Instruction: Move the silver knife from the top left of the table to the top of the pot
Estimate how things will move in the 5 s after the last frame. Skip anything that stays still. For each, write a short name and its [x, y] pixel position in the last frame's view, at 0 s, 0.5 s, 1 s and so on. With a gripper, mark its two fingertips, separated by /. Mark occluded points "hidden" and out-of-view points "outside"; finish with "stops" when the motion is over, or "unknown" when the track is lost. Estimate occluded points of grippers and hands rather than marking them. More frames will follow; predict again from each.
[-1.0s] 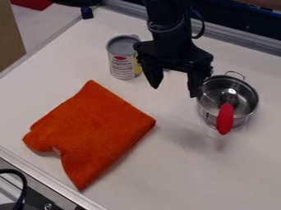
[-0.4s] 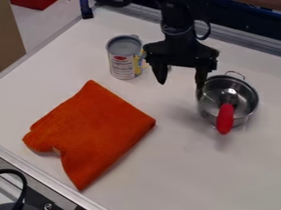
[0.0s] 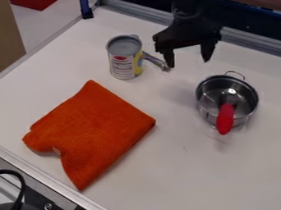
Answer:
silver knife: [148, 57] [148, 57] [148, 57] [148, 57] [148, 57] [149, 58] [150, 58] [154, 55] [167, 50] [186, 59] [211, 78]
black gripper: [171, 68]/[206, 61] [169, 59]/[198, 50] [160, 59]/[184, 49] [157, 64]/[178, 54] [161, 70]/[181, 59] [162, 72]/[179, 62] [165, 70]/[172, 66] [167, 69]/[175, 65] [179, 66]/[189, 60] [197, 78]/[211, 73] [220, 101]/[237, 96]

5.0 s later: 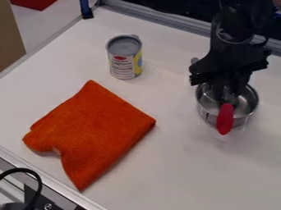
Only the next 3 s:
silver knife: [211, 78] [226, 83] [236, 88] [237, 93] stops
black gripper: [220, 101]/[237, 96] [236, 108]/[252, 103] [248, 111]/[263, 107] [237, 115]/[269, 108] [215, 104]/[249, 98] [192, 94]/[229, 88] [178, 88]/[216, 82]

